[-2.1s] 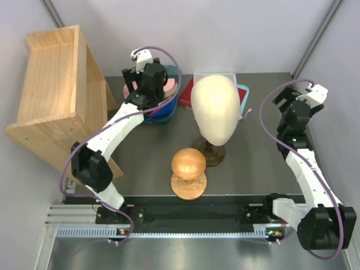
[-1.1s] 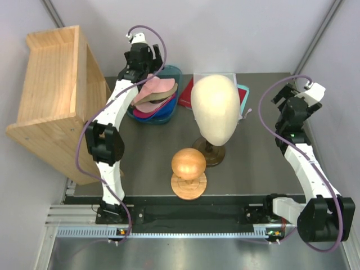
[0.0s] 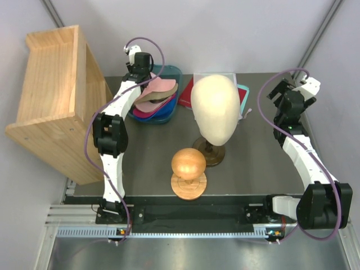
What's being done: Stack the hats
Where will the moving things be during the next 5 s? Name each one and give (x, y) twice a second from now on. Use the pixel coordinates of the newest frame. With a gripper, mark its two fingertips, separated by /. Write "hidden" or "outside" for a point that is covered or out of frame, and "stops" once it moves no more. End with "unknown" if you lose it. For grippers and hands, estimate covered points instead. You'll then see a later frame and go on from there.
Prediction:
pink cap with white logo: (152, 86) (152, 78) (152, 58) (153, 37) (160, 28) (194, 29) (212, 34) (215, 35) (216, 40) (214, 55) (216, 80)
tan cap with black logo: (154, 92) (154, 89) (151, 85) (148, 82) stops
robot's left gripper: (136, 77)/(142, 75) (141, 72)/(141, 72) (141, 41)/(141, 41) (151, 29)/(151, 29) (141, 7)/(141, 7) (194, 14)/(194, 14) (202, 11)/(202, 11) (203, 11)/(203, 11) (203, 23)/(203, 23) (159, 25)/(177, 26) (140, 33)/(162, 32)
robot's right gripper: (279, 88)/(296, 99) (281, 82)/(299, 93) (292, 66)/(308, 81) (295, 45)/(311, 59) (265, 18)/(276, 26) (237, 32)/(241, 41) (240, 50)/(243, 59) (239, 46)/(240, 54) (239, 44)/(239, 44) (236, 63)/(236, 63) (240, 86)/(240, 86)

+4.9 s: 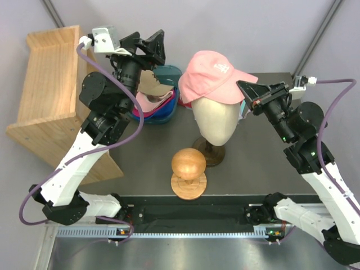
pink cap with white logo: (215, 78) (219, 91) (222, 100) (221, 103) (221, 107) stops
tan cap with black logo: (148, 81) (148, 81) (148, 81) (148, 81) (148, 81) (148, 81) (148, 81) (148, 81) (149, 81) (151, 80) (149, 62)
robot's left gripper: (139, 32)/(161, 30) (151, 39)/(174, 39) (157, 42)/(179, 42) (164, 48)/(185, 48) (164, 53)/(187, 54) (154, 62)/(175, 60) (146, 68)/(165, 64) (129, 67)/(145, 63) (137, 71)/(147, 68) (145, 68)/(145, 68) (145, 46)/(145, 46)
robot's right gripper: (239, 82)/(239, 82) (245, 96)/(245, 96) (249, 108)/(249, 108) (250, 116)/(250, 116) (253, 123)/(255, 134) (277, 121)/(283, 136) (264, 95)/(275, 109) (267, 83)/(276, 97) (264, 82)/(274, 96) (267, 82)/(276, 96) (272, 78)/(281, 92)

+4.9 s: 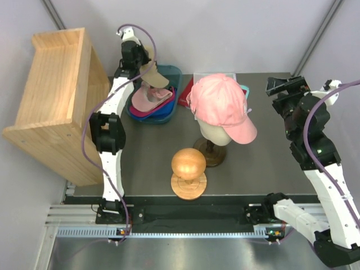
tan cap with black logo: (149, 66) (152, 51) (160, 48) (165, 47) (165, 33) (168, 23) (198, 29) (208, 35) (211, 35) (214, 37) (210, 48)
robot's left gripper: (146, 52)/(146, 52) (144, 30)/(144, 30) (157, 30)/(157, 30) (166, 29)/(166, 29) (160, 12)/(160, 12) outside outside (191, 3)/(191, 3) (192, 11)/(192, 11) (188, 11)/(188, 11) (146, 18)/(176, 18)
robot's right gripper: (271, 78)/(281, 92) (277, 78)/(286, 92) (280, 80)/(288, 93) (282, 81)/(289, 94) (277, 80)/(286, 93) (265, 54)/(271, 64) (239, 49)/(244, 56) (230, 47)/(234, 52) (222, 49)/(224, 52) (228, 47)/(228, 47) (229, 57)/(229, 57)

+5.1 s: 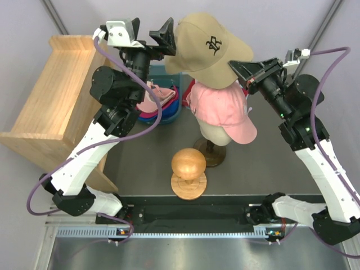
tan cap with black logo: (209, 51) (217, 74) (221, 87) (222, 93) (224, 99) (224, 101) (224, 99) (224, 96) (224, 98) (224, 100) (223, 102)
robot's left gripper: (139, 18)/(170, 18) (136, 19)/(168, 20) (138, 21)/(169, 22) (141, 25)/(172, 26) (139, 28)/(169, 29) (144, 35)/(174, 36) (151, 41)/(179, 43) (156, 55)/(180, 57) (164, 64)/(186, 65) (168, 72)/(189, 74) (164, 73)/(185, 76)
robot's right gripper: (231, 62)/(231, 62) (242, 85)/(242, 85) (245, 99)/(245, 99) (246, 107)/(246, 107) (249, 116)/(249, 116) (248, 119)/(248, 119) (249, 119)/(249, 119) (249, 113)/(249, 113) (249, 118)/(249, 118) (248, 119)/(248, 119) (259, 128)/(268, 142)

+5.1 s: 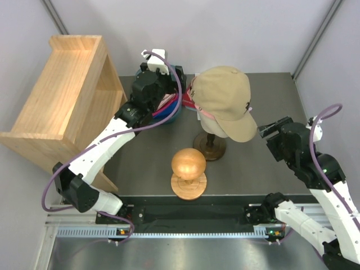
light pink cap: (154, 97) (154, 97) (155, 98) (155, 98) (156, 97) (157, 94) (163, 64) (166, 38) (172, 31) (206, 40) (236, 46)
robot's left gripper: (163, 73)/(185, 75) (153, 63)/(174, 63) (154, 82)/(172, 80) (151, 91)/(167, 87) (160, 94)/(164, 92) (162, 78)/(162, 78) (156, 37)/(156, 37) outside outside outside outside
robot's right gripper: (260, 128)/(270, 143) (281, 117)/(292, 133) (272, 107)/(282, 121) (271, 102)/(280, 117) (273, 101)/(282, 115) (281, 88)/(291, 103) (284, 86)/(293, 101) (284, 83)/(291, 97) (285, 66)/(284, 80) (276, 62)/(268, 74) (266, 75)/(257, 88)

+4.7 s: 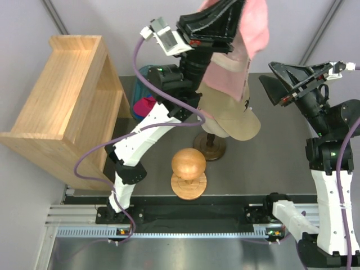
light pink cap: (234, 44) (237, 48) (240, 52) (238, 55) (242, 53) (233, 53) (232, 53) (233, 53) (239, 50) (233, 47) (223, 41)
robot's left gripper: outside outside outside outside (262, 5)/(262, 5) outside (255, 0)/(255, 0) (259, 4)/(259, 4) (263, 10)/(263, 10) (259, 18)/(259, 18) (242, 23)/(242, 23)
robot's right gripper: (270, 63)/(261, 75) (261, 90)/(252, 104) (254, 91)/(244, 108) (241, 89)/(228, 108) (241, 87)/(227, 105) (238, 84)/(222, 105) (241, 91)/(224, 113) (247, 104)/(229, 122) (253, 86)/(231, 104) (256, 83)/(236, 96) (249, 79)/(238, 85)

